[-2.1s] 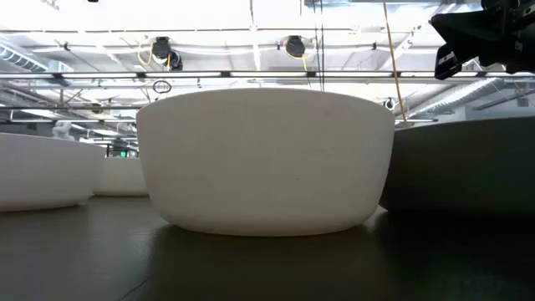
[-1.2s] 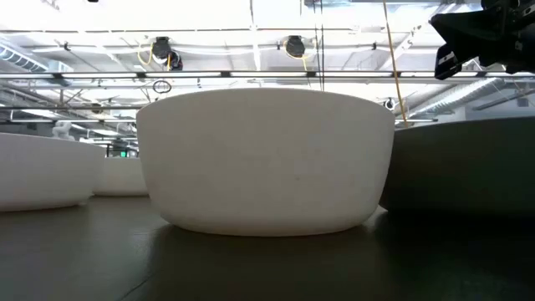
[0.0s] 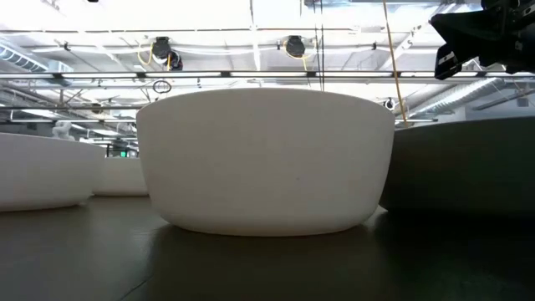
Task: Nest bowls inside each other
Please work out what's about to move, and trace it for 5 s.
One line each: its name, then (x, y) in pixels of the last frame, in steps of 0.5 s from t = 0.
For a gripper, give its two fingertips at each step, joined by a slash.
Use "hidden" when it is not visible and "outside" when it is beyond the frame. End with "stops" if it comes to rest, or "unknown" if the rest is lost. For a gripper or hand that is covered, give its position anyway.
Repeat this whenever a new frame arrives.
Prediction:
right gripper: (429, 22)/(435, 15) (429, 22)/(435, 15) (429, 22)/(435, 15) (431, 17)/(436, 9) (431, 2)/(435, 0) outside (383, 10)/(385, 5) (383, 6)/(385, 3) (378, 15)/(380, 12) (367, 47)/(369, 42) (363, 73)/(366, 68)

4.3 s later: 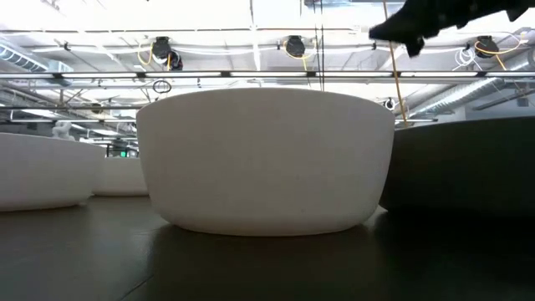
right gripper: (369, 37)/(370, 31) (364, 63)/(367, 58) (360, 88)/(364, 84) (350, 98)/(354, 93) (340, 104)/(345, 102) (341, 118)/(348, 118) (329, 136)/(338, 138) (349, 130)/(356, 131) (390, 120)/(397, 118) (421, 130)/(429, 130) (431, 156)/(441, 156)

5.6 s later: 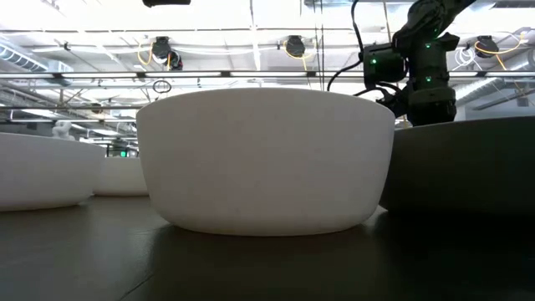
right gripper: (426, 159)/(438, 159) (421, 161)/(434, 161) (423, 162)/(436, 162) (421, 147)/(433, 147) (425, 153)/(437, 153) (426, 161)/(438, 161) (436, 173)/(447, 173) (442, 178)/(449, 178) (443, 178)/(447, 178) (442, 177)/(447, 177) (433, 167)/(437, 167)

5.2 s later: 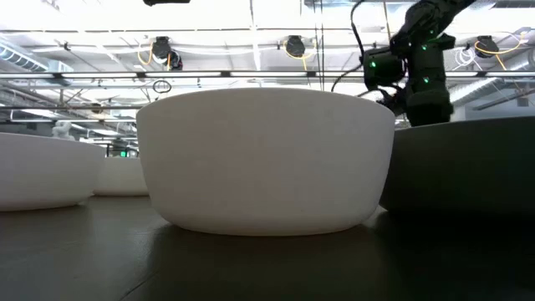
black bowl: hidden (417, 108) (400, 111) (367, 114) (337, 115) hidden hidden hidden hidden hidden hidden
right gripper: (428, 162)/(432, 162) (416, 120)/(420, 120) (400, 109)/(404, 109) (371, 113)/(375, 113) (341, 115)/(346, 115) (322, 116)/(326, 116) (305, 116)/(310, 116) (298, 133)/(302, 133) (297, 140)/(301, 140) (296, 143)/(300, 143) (299, 148)/(303, 148)

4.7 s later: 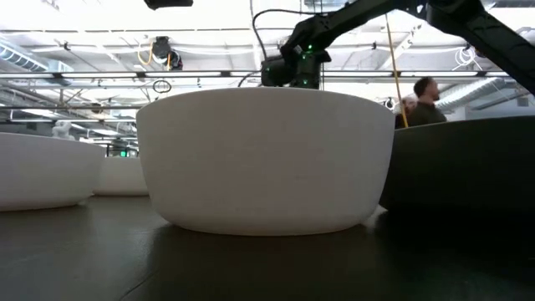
right gripper: (296, 145)/(300, 145) (301, 150)/(305, 150) (301, 149)/(305, 149) (303, 151)/(308, 151) (304, 153)/(311, 153) (300, 151)/(313, 151) (296, 149)/(309, 149) (285, 137)/(298, 139) (258, 101)/(269, 100) (279, 61)/(285, 54) (319, 33)/(323, 20)

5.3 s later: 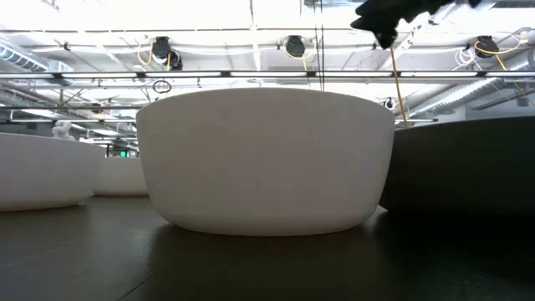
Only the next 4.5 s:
left gripper: outside outside outside outside (154, 34)/(162, 25) (151, 83)/(161, 78) (133, 128)/(142, 126) (122, 145)/(134, 146) (127, 156)/(140, 156) (128, 163)/(141, 162)
right gripper: (350, 25)/(355, 11) (371, 36)/(378, 22) (391, 44)/(399, 31) (404, 53)/(413, 39) (408, 59)/(418, 46) (410, 57)/(420, 44) (411, 58)/(421, 45) (412, 57)/(422, 43) stops

